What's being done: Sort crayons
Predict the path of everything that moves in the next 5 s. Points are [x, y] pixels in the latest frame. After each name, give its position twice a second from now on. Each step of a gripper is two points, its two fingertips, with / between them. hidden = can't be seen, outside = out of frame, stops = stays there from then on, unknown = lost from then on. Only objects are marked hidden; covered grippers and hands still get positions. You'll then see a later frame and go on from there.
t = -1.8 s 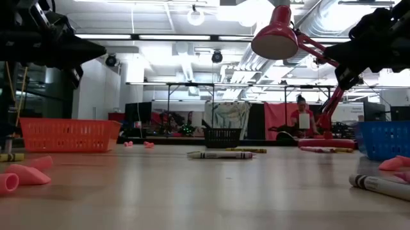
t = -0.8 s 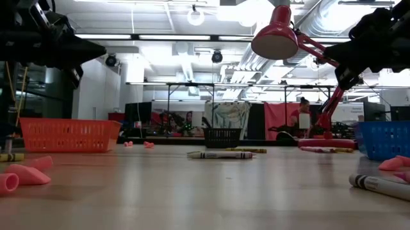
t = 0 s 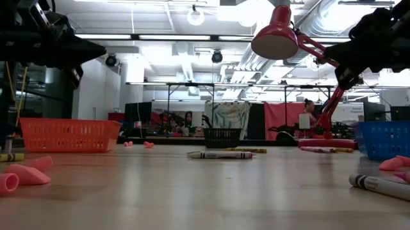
robot's right gripper: [325, 55]/[325, 55] [325, 55]/[324, 55] [320, 21]/[320, 21] outside outside outside outside outside outside outside outside

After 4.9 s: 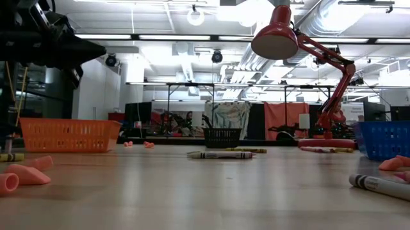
yellow crayon: hidden hidden hidden [253, 19] [223, 2] [223, 1] hidden hidden [204, 29] [213, 96] [217, 125]
robot's left gripper: [106, 52]/[105, 52] [106, 52]/[105, 52] [106, 52]/[105, 52] [106, 52]/[105, 52] [108, 38]/[108, 37] [111, 26]/[111, 25] outside outside outside outside outside
robot's right gripper: outside outside [396, 42]/[396, 42] [227, 4]/[227, 4] outside outside outside outside [202, 32]/[202, 33] [219, 108]/[220, 108] [219, 117]/[221, 116]

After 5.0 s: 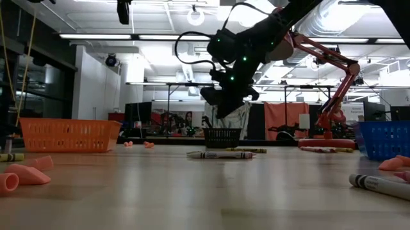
yellow crayon: [247, 151] [247, 151] [247, 151] [247, 151] [247, 151] [247, 151] [258, 131] [242, 117] [225, 102] [209, 88] hidden
robot's left gripper: outside outside outside [161, 2]/[161, 2] [161, 5]/[161, 4] [161, 8]/[161, 8] [160, 12]/[160, 12] [168, 13]/[168, 12] [178, 12]/[178, 12] outside outside
robot's right gripper: [219, 117]/[221, 116] [210, 111]/[218, 111] [239, 81]/[242, 85] [255, 97]/[257, 102] [251, 141]/[251, 141] [255, 159]/[255, 158] [263, 130]/[263, 130] [219, 36]/[219, 36] [216, 26]/[216, 26] [214, 93]/[214, 93] [220, 118]/[220, 118]

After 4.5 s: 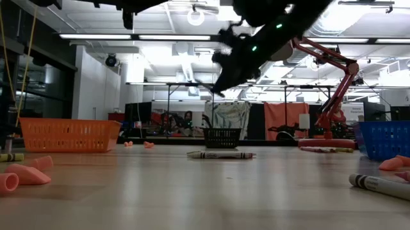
yellow crayon: [341, 150] [341, 150] [341, 150] [341, 150] [341, 150] [341, 150] [341, 150] [341, 150] [343, 146] [337, 115] [283, 62]
yellow crayon: [338, 149] [338, 149] [338, 149] [338, 149] [338, 149] [338, 149] [338, 149] [338, 149] [340, 145] [336, 115] [282, 62]
robot's right gripper: [214, 93]/[214, 93] [220, 118]/[220, 118] [221, 127]/[224, 125] [213, 99]/[218, 99] [286, 93]/[289, 96] [336, 125]/[346, 124] [333, 140]/[342, 139] [339, 151]/[347, 149] [349, 153]/[350, 153] [339, 119]/[339, 119] [266, 43]/[266, 43]

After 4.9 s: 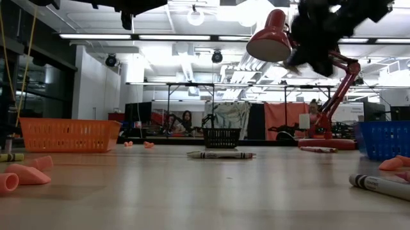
yellow crayon: [288, 66] [262, 46] [234, 45] [200, 121] [188, 151] [190, 151] [192, 151] [198, 149] [205, 134] [214, 99] [218, 94]
yellow crayon: [287, 66] [261, 46] [233, 44] [196, 120] [182, 150] stops
robot's left gripper: [168, 1]/[168, 1] [168, 1]/[168, 1] [168, 1]/[168, 0] [168, 1]/[168, 0] outside outside outside outside outside stops
robot's right gripper: [283, 65]/[283, 65] [247, 15]/[247, 15] [230, 45]/[230, 45] [214, 90]/[214, 90] [193, 75]/[194, 77] [179, 120]/[193, 120] [184, 148]/[198, 147] [193, 157]/[201, 156] [200, 110]/[200, 110] [229, 73]/[229, 73] [208, 95]/[208, 95]

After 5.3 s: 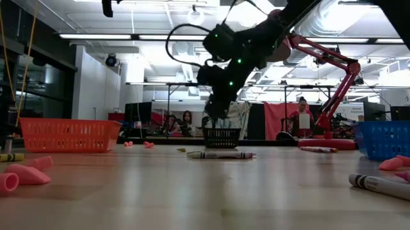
yellow crayon: [9, 157] [9, 157] [9, 157] [9, 157] [9, 157] [9, 157] [9, 157] [9, 157] [10, 157] [10, 158] [128, 68]
robot's left gripper: outside outside outside outside [152, 41]/[155, 33] [68, 89]/[76, 81] [1, 121]/[10, 117] outside outside [1, 159]/[1, 159] [144, 59]/[145, 59]
robot's right gripper: [211, 113]/[211, 113] [215, 116]/[217, 114] [198, 104]/[204, 105] [241, 72]/[236, 80] [271, 59]/[270, 65] [276, 68]/[277, 76] [274, 67]/[274, 74] [273, 66]/[273, 73] [273, 66]/[273, 73] [272, 66]/[273, 73] [254, 43]/[255, 54]

